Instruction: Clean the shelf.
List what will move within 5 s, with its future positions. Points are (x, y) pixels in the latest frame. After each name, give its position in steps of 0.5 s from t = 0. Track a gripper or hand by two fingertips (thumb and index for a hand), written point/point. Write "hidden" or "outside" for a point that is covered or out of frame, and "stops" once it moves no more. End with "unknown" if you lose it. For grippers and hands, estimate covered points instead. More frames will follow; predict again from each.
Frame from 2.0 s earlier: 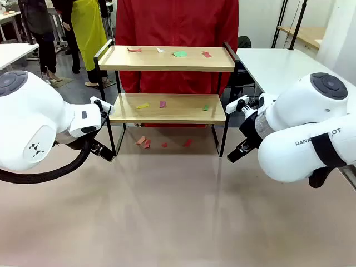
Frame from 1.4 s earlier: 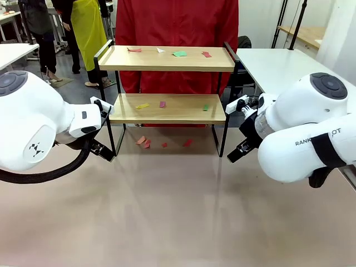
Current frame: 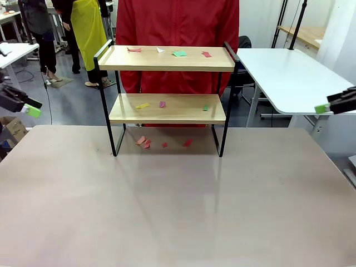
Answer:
turquoise microfiber duster: hidden hidden hidden hidden hidden hidden (139, 85) (124, 88) (102, 80) (93, 75) (93, 75)
human hand: outside outside outside outside outside outside outside (110, 95)/(109, 102) (88, 80)/(86, 88) (78, 72)/(75, 81) (78, 72)/(75, 82)
robot's left gripper: (38, 116)/(40, 108) (37, 128)/(41, 118) (36, 125)/(40, 115) (42, 114)/(47, 104) (46, 112)/(52, 101) stops
robot's right gripper: (327, 103)/(316, 111) (335, 112)/(330, 121) (334, 111)/(328, 122) (328, 102)/(327, 111) (330, 97)/(328, 107) stops

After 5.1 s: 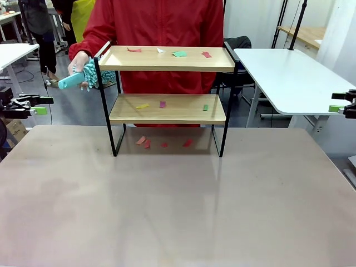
human hand: (78, 72)/(76, 82) (80, 72)/(77, 82) (77, 69)/(75, 78) (75, 68)/(72, 78) (74, 69)/(73, 78) (75, 69)/(73, 79) (75, 70)/(74, 80) (76, 70)/(75, 80) (77, 71)/(75, 81) (77, 70)/(76, 81) (82, 76)/(82, 86)
robot's left gripper: (46, 112)/(52, 101) (40, 91)/(44, 82) (46, 64)/(38, 56) (35, 56)/(19, 53) (42, 55)/(25, 51) (60, 72)/(38, 67) (75, 79)/(48, 72) (73, 89)/(52, 84) (66, 88)/(60, 87) stops

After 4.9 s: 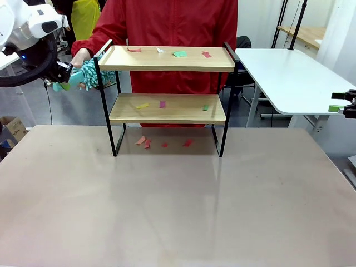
turquoise microfiber duster: (92, 75) (93, 76) (93, 76) (73, 65) (31, 81) (27, 112) (25, 137) stops
human hand: (76, 69)/(77, 82) (107, 104)/(100, 103) outside outside outside outside outside outside (169, 119)/(165, 127) (172, 122)/(168, 132) (173, 123)/(170, 133)
robot's left gripper: (67, 88)/(63, 87) (68, 89)/(64, 89) (68, 89)/(64, 89) (41, 76)/(36, 75) outside outside outside stops

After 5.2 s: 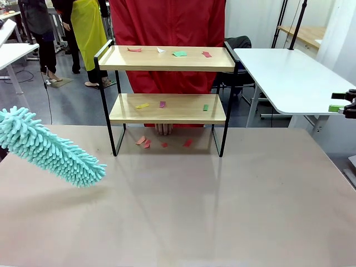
turquoise microfiber duster: (26, 137) (68, 139) (139, 144) (152, 157) (159, 152) (169, 148) (178, 148) (188, 149) (195, 147) (199, 143) (199, 138)
robot's left gripper: outside outside (72, 137)/(71, 133) (94, 157)/(92, 153) (105, 154)/(103, 151) (126, 158)/(122, 156) (150, 166)/(145, 164) (175, 167)/(170, 165) (184, 168)/(179, 168) (197, 162)/(192, 162) (202, 160)/(197, 160)

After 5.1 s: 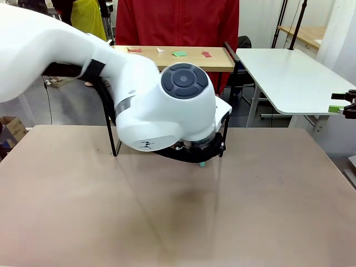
turquoise microfiber duster: (199, 137) (201, 142) (201, 144) (193, 144) (175, 148) (146, 152) (134, 149) (134, 149) (135, 147) (141, 142) (159, 139)
pinkish-red paper scrap: hidden hidden (147, 144) hidden hidden hidden hidden hidden hidden hidden (117, 152)
robot's left gripper: (204, 159)/(200, 159) (215, 172)/(211, 172) (217, 174)/(213, 174) (206, 175)/(202, 176) (181, 182)/(177, 183) (144, 187)/(140, 188) (122, 187)/(118, 187) (124, 185)/(119, 185) (126, 180)/(121, 180) (133, 167)/(129, 166) (134, 152)/(130, 151)

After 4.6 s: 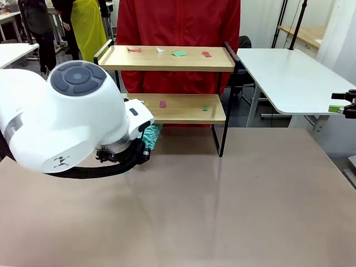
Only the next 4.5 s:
turquoise microfiber duster: (143, 141) (163, 138) (168, 137) (164, 140) (147, 154) (86, 167) (28, 136) (14, 135) (9, 135) (9, 135)
robot's left gripper: (134, 165)/(130, 165) (134, 150)/(131, 149) (130, 146)/(127, 144) (120, 144)/(118, 142) (91, 152)/(91, 149) outside outside outside stops

